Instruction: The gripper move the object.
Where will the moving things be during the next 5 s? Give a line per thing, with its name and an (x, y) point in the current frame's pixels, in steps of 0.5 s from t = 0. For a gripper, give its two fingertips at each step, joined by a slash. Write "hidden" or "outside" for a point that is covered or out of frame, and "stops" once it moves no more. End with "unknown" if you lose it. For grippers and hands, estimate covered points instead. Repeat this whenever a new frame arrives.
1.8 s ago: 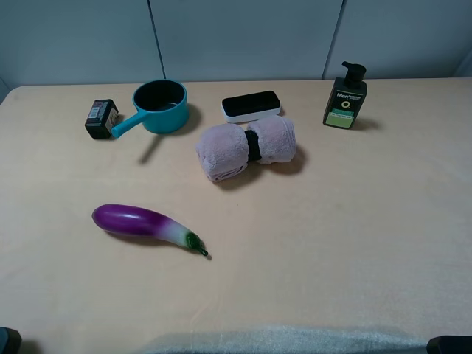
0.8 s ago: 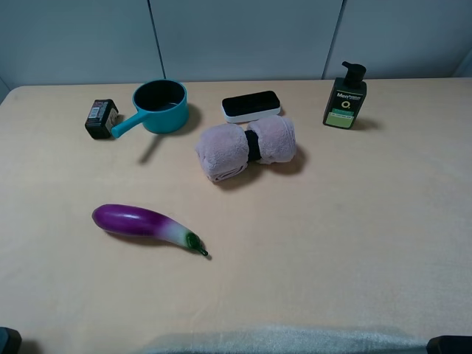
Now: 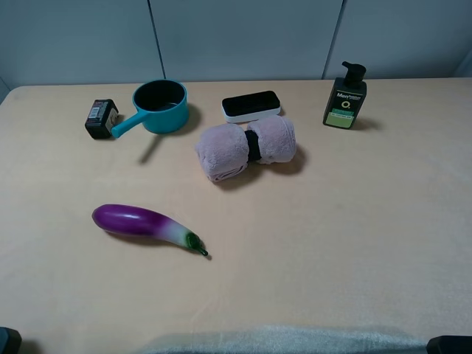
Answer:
black robot gripper: outside outside outside (18, 192)/(16, 187) (68, 170)/(66, 166) (146, 147)/(144, 143) (213, 141)/(211, 136) (231, 140)/(228, 135) (251, 155)/(243, 136) (254, 160)/(244, 134) (253, 158)/(243, 131)

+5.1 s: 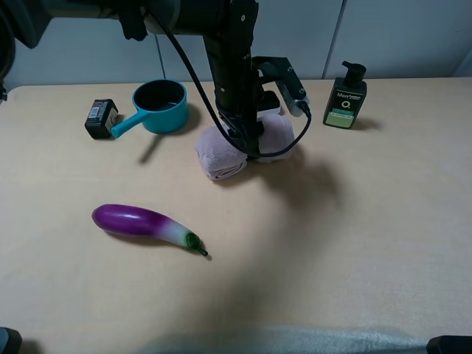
black robot gripper: (253, 158)/(243, 130) (253, 164)/(243, 134) (252, 165)/(243, 137) (252, 166)/(243, 139) (253, 164)/(245, 142) (254, 162)/(246, 144) (254, 162)/(246, 144) (254, 162)/(246, 143) (255, 162)/(246, 140) stops

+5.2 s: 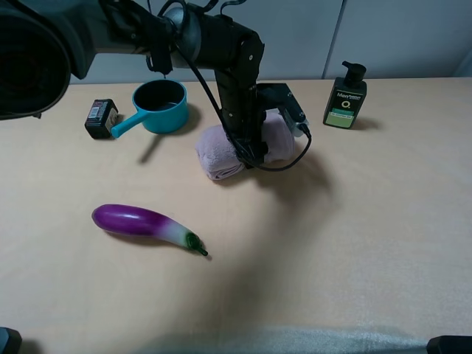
rolled lavender towel with black band: (246, 145) (245, 145) (245, 145) (245, 142) (224, 101) (195, 50) (148, 41) (100, 93) (51, 144) (37, 167) (46, 170)
black robot gripper: (252, 167)/(243, 139) (253, 166)/(244, 141) (253, 164)/(246, 143) (254, 160)/(247, 140) (239, 121)/(226, 97) (216, 72)/(195, 42) (176, 63)/(149, 31) (122, 111)/(96, 84) (69, 159)/(42, 138) (56, 178)/(30, 160) (72, 178)/(44, 160)

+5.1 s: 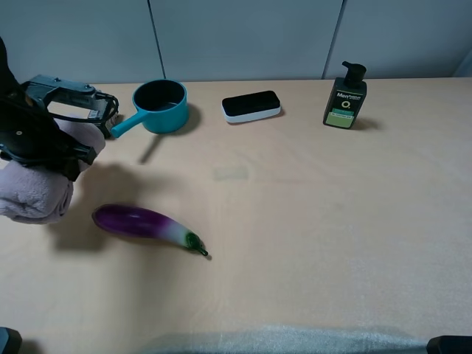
rolled lavender towel with black band: (49, 171) (71, 165) (76, 169) (76, 171) (75, 176) (75, 181) stops
black robot gripper: (75, 178)/(48, 160) (96, 173)/(69, 157) (100, 177)/(73, 161) (99, 179)/(72, 162) (99, 182)/(67, 162) (100, 184)/(61, 162) (98, 184)/(59, 160) (93, 182)/(56, 156) (62, 130)/(34, 101) (30, 77)/(12, 46) (14, 50)/(0, 18)

